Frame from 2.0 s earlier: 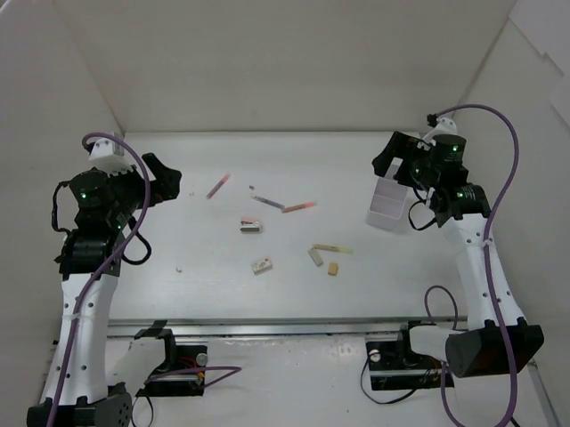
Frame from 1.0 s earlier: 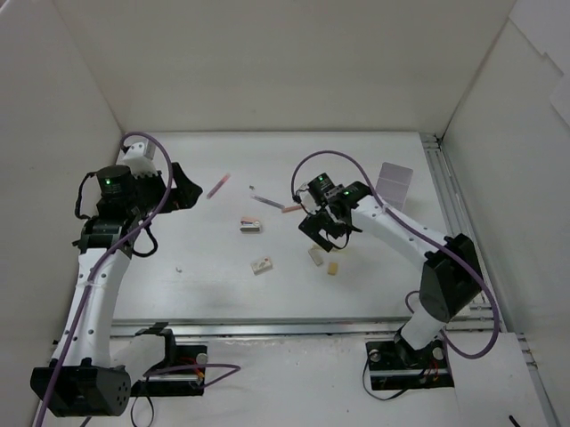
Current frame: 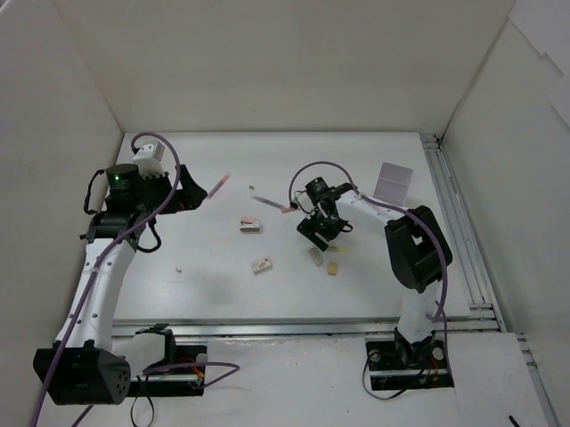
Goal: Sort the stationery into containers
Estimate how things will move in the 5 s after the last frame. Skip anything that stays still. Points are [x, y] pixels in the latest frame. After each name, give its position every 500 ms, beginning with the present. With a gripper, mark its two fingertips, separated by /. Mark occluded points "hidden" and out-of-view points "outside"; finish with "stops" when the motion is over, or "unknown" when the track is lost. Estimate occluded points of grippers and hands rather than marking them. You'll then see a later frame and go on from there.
yellow highlighter: [332, 248] [331, 247] [330, 246] hidden hidden hidden hidden hidden hidden [398, 182] [398, 182]
robot's left gripper: [178, 196]/[206, 193] [188, 208]/[215, 206] [186, 209]/[214, 208] [186, 207]/[214, 205] [187, 208]/[215, 205] [190, 207]/[218, 204] [190, 204]/[218, 201] [195, 179]/[222, 181] [202, 191]/[226, 192] [200, 199]/[225, 200] [200, 200]/[225, 200]
robot's right gripper: [323, 250]/[335, 235] [319, 244]/[320, 243] [319, 239]/[320, 238] [355, 163]/[356, 163] [397, 151]/[398, 151] [399, 152]/[400, 152] [390, 158]/[410, 162] [366, 137]/[399, 139] [292, 205]/[310, 186] [295, 222]/[306, 201] [300, 219]/[303, 211]

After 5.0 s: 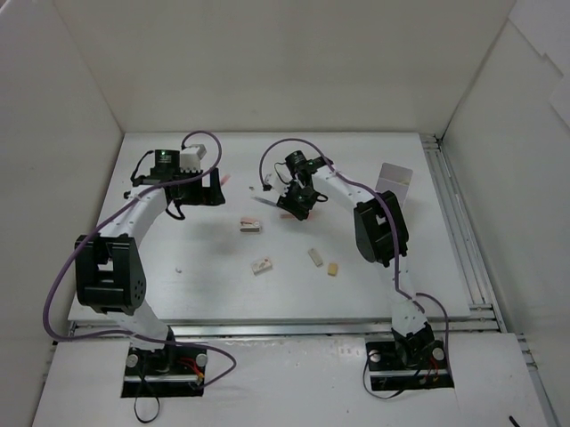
orange highlighter: [297, 215] [300, 217] [314, 183] hidden hidden hidden [387, 197] [387, 197] [388, 196] [390, 191] hidden
robot's right gripper: [300, 219]/[303, 211] [305, 223]/[305, 222] [319, 191]/[320, 190] [391, 155]/[392, 154] [391, 160]/[392, 160] [385, 168]/[400, 164] [384, 159]/[403, 154] [390, 173]/[407, 178] [386, 184]/[398, 189] [391, 184]/[392, 184] [395, 148]/[397, 148]

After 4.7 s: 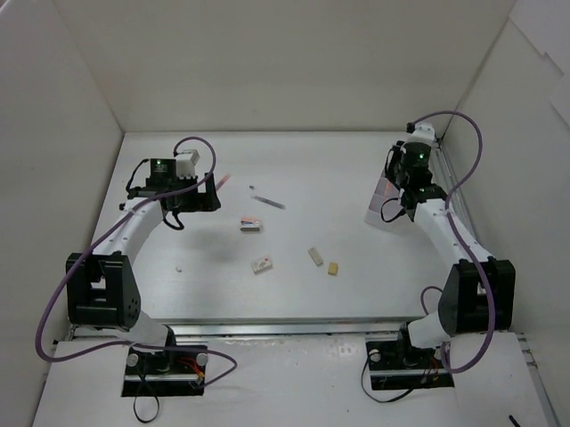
robot's left gripper: [194, 206]/[220, 205] [196, 206]/[222, 204] [194, 207]/[220, 206] [192, 204]/[219, 203] [188, 202]/[215, 201] [173, 216]/[203, 211] [179, 237]/[207, 231] [175, 237]/[204, 230] [176, 237]/[204, 229] [179, 228]/[207, 221] [176, 233]/[205, 225]
robot's right gripper: [392, 164]/[394, 164] [393, 147]/[394, 147] [399, 143]/[400, 143] [392, 161]/[409, 163] [350, 120]/[382, 116] [272, 200]/[291, 182] [262, 208]/[278, 193] [270, 203]/[271, 201] [278, 202]/[279, 201] [373, 139]/[374, 139] [410, 148]/[411, 148]

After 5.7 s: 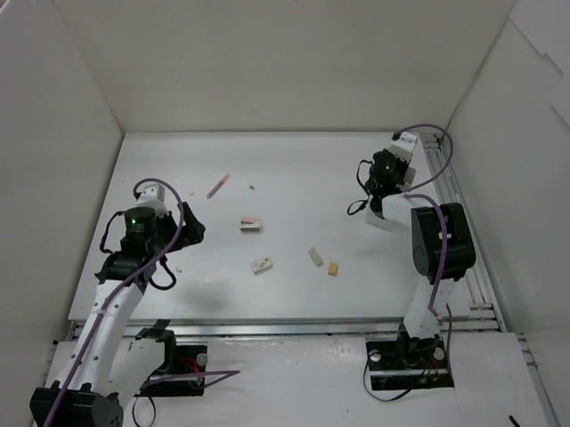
pink highlighter: [218, 186] [218, 186] [218, 186] [218, 186] [218, 186] [218, 186] [221, 187] [225, 190] [251, 192] [271, 193] [273, 190]
robot's left gripper: [174, 235]/[203, 227] [174, 236]/[202, 228] [175, 228]/[205, 221] [193, 160]/[217, 166] [201, 184]/[220, 191] [213, 189]/[224, 195] [219, 191]/[222, 192] [225, 194]/[225, 194] [241, 176]/[242, 176] [269, 201]/[270, 201] [272, 197]/[272, 197]
robot's right gripper: [404, 162]/[405, 163] [396, 163]/[404, 167] [379, 154]/[406, 168] [347, 160]/[377, 168] [342, 178]/[372, 185] [347, 183]/[376, 191] [354, 182]/[384, 191] [355, 183]/[385, 192] [307, 195]/[333, 196] [271, 199]/[291, 195] [268, 200]/[286, 197]

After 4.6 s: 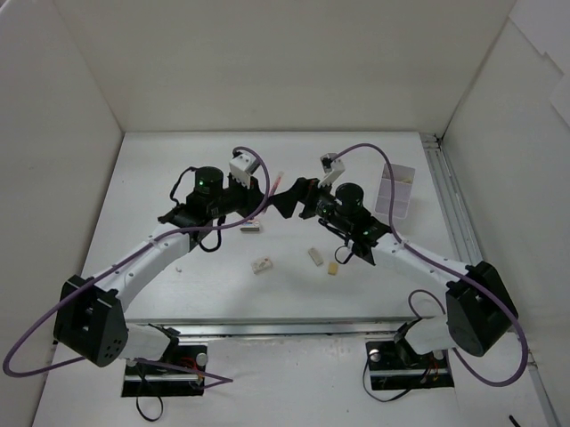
pink highlighter: [273, 193] [273, 189] [277, 194] [280, 195] [295, 185] [319, 173] hidden hidden hidden hidden hidden
robot's left gripper: [270, 200]/[271, 200] [272, 197]/[272, 197] [273, 197]/[274, 198] [281, 203]/[281, 203] [272, 198]/[287, 209] [243, 199]/[271, 213] [214, 218]/[245, 224] [214, 222]/[245, 226] [214, 222]/[245, 227] [216, 217]/[247, 221] [219, 216]/[249, 221]
robot's right gripper: [270, 199]/[290, 196] [268, 200]/[287, 197] [268, 188]/[284, 186] [271, 183]/[275, 183] [276, 180]/[277, 180] [357, 147]/[359, 147] [404, 153]/[406, 153] [408, 147]/[410, 147] [397, 156]/[413, 161] [380, 135]/[411, 147] [328, 220]/[359, 223]

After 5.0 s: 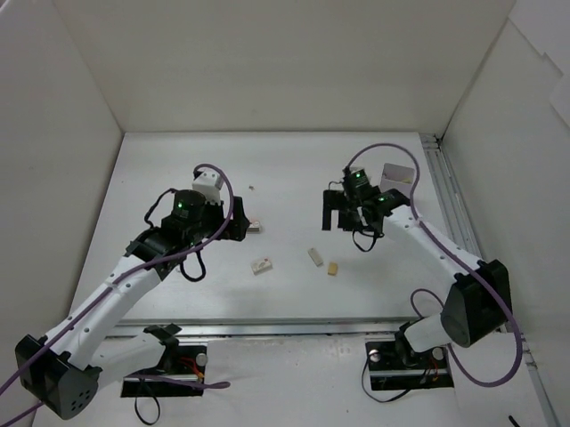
small yellow eraser: [333, 269] [333, 269] [333, 269] [333, 269] [346, 244] hidden hidden hidden hidden hidden hidden
robot's left gripper: [218, 218]/[249, 222] [219, 232]/[248, 237] [218, 232]/[248, 236] [218, 233]/[247, 237] [219, 232]/[248, 237] [219, 233]/[249, 237] [220, 230]/[250, 234] [219, 230]/[249, 234] [216, 229]/[246, 233] [214, 228]/[245, 232] [211, 229]/[242, 233]
robot's right gripper: [325, 227]/[356, 229] [321, 265]/[350, 263] [323, 265]/[338, 265] [328, 268]/[338, 268] [343, 245]/[347, 246] [399, 197]/[403, 199] [402, 191]/[405, 193] [397, 190]/[407, 197] [369, 191]/[399, 201] [298, 256]/[322, 244] [305, 255]/[312, 251]

